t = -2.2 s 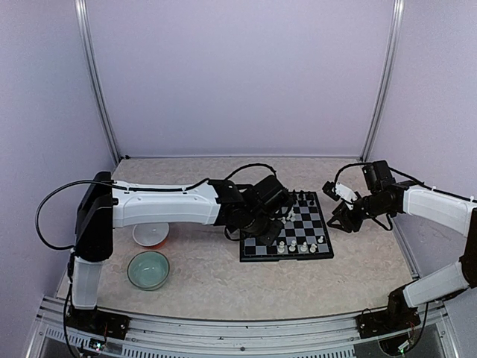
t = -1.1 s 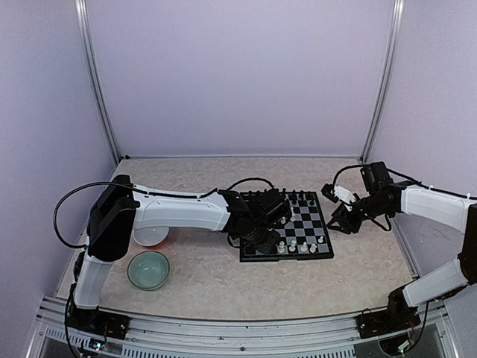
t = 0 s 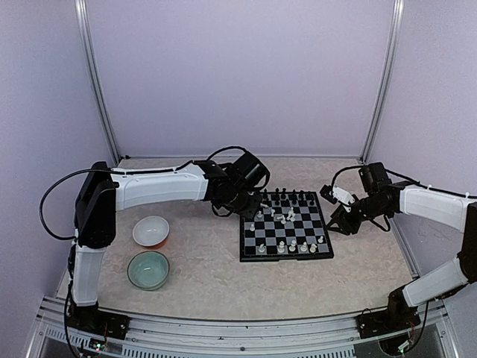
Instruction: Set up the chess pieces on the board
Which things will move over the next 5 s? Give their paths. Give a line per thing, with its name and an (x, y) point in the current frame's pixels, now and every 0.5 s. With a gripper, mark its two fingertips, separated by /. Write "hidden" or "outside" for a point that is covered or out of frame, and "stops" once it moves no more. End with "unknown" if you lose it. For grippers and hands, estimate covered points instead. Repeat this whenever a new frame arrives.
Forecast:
white chess pawn: (252, 227) (252, 227) hidden hidden hidden hidden (249, 241) stops
robot's left gripper: (244, 206)/(255, 211) (247, 219)/(257, 223) (253, 224)/(256, 225) (253, 227)/(255, 228) (252, 234)/(254, 235) (249, 236)/(255, 240) (255, 207)/(264, 210) (252, 210)/(261, 214) (257, 210)/(264, 213) (261, 214)/(263, 214) (263, 222)/(266, 223)

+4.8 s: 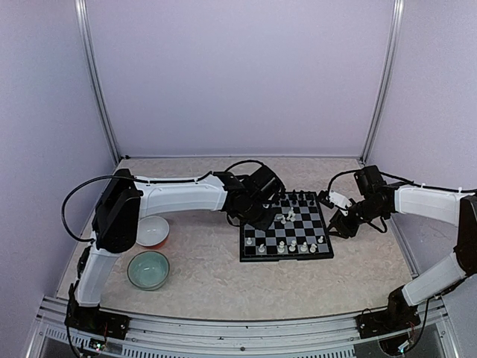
robot's left gripper: (262, 221)/(265, 222) (262, 226)/(264, 228) (263, 234)/(265, 235) (263, 235)/(266, 236) (260, 237)/(267, 241) (262, 233)/(270, 236) (266, 234)/(270, 236) (272, 237)/(274, 238) (270, 232)/(278, 237) (274, 211)/(283, 215) (276, 216)/(285, 219)

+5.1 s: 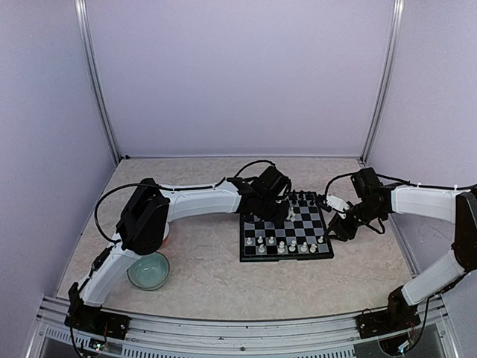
robot's left gripper: (277, 215)/(286, 217) (281, 214)/(288, 216) (283, 215)/(285, 216) (286, 223)/(288, 224) (280, 233)/(282, 234) (280, 236)/(282, 237) (281, 236)/(286, 239) (280, 227)/(289, 232) (275, 202)/(284, 206) (280, 214)/(288, 218) (282, 217)/(287, 220)

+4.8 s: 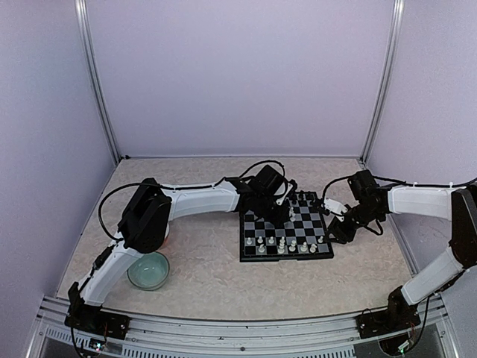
robot's left gripper: (281, 216)/(288, 220) (282, 217)/(286, 220) (281, 218)/(284, 221) (278, 220)/(281, 223) (278, 219)/(283, 222) (280, 217)/(284, 220) (282, 215)/(284, 216) (275, 220)/(276, 221) (281, 212)/(283, 213) (287, 211)/(289, 211) (287, 214)/(289, 214)
robot's right gripper: (324, 240)/(329, 229) (324, 240)/(329, 230) (324, 240)/(329, 230) (324, 241)/(329, 231) (324, 241)/(329, 231) (324, 241)/(329, 231) (324, 241)/(329, 231) (324, 242)/(328, 232) (300, 218)/(301, 204) (293, 219)/(292, 202) (292, 217)/(290, 203)

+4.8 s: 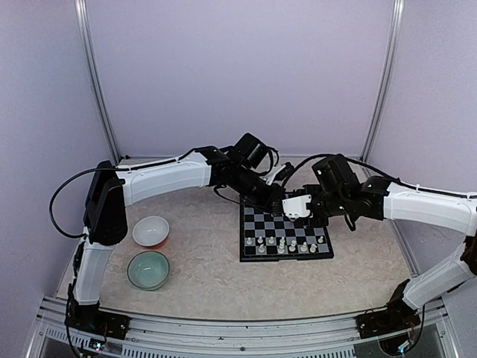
white chess pawn: hidden hidden hidden (303, 200) (306, 201) hidden hidden (306, 204) (298, 211) hidden hidden
robot's left gripper: (287, 213)/(289, 214) (288, 214)/(289, 214) (280, 214)/(286, 215) (296, 201)/(303, 205) (300, 188)/(308, 192) (302, 196)/(309, 200) (303, 200)/(307, 203) (303, 197)/(304, 198) (297, 218)/(298, 219) (293, 233)/(295, 235) (293, 237)/(294, 238)
robot's right gripper: (293, 217)/(292, 201) (291, 218)/(290, 208) (290, 218)/(290, 213) (300, 206)/(300, 201) (300, 209)/(300, 205) (301, 209)/(301, 205) (302, 209)/(301, 205) (307, 220)/(307, 204) (334, 211)/(342, 192) (335, 213)/(345, 195) (334, 214)/(344, 197)

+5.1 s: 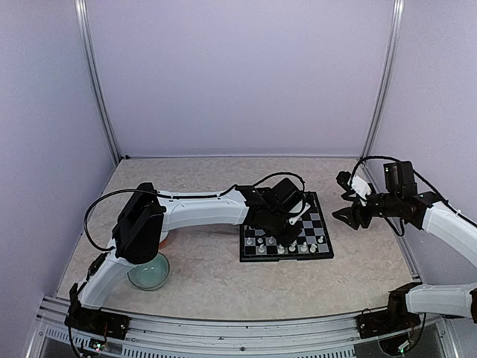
white chess rook: hidden hidden hidden (292, 218) (292, 218) (292, 218) (292, 218) (290, 218) (284, 220) (268, 236) (256, 247)
robot's left gripper: (293, 237)/(294, 239) (292, 237)/(294, 240) (289, 233)/(294, 238) (277, 182)/(287, 189) (250, 192)/(260, 195) (256, 193)/(266, 197) (256, 193)/(266, 197) (257, 193)/(266, 197) (255, 192)/(265, 196) (224, 160)/(234, 161) (216, 153)/(226, 153)
robot's right gripper: (334, 214)/(343, 197) (333, 215)/(343, 198) (333, 216)/(342, 199) (320, 216)/(325, 203) (296, 209)/(298, 200) (293, 218)/(296, 210) (292, 217)/(294, 210) (292, 217)/(293, 214) (290, 218)/(291, 216) (270, 235)/(269, 232) (251, 252)/(250, 249)

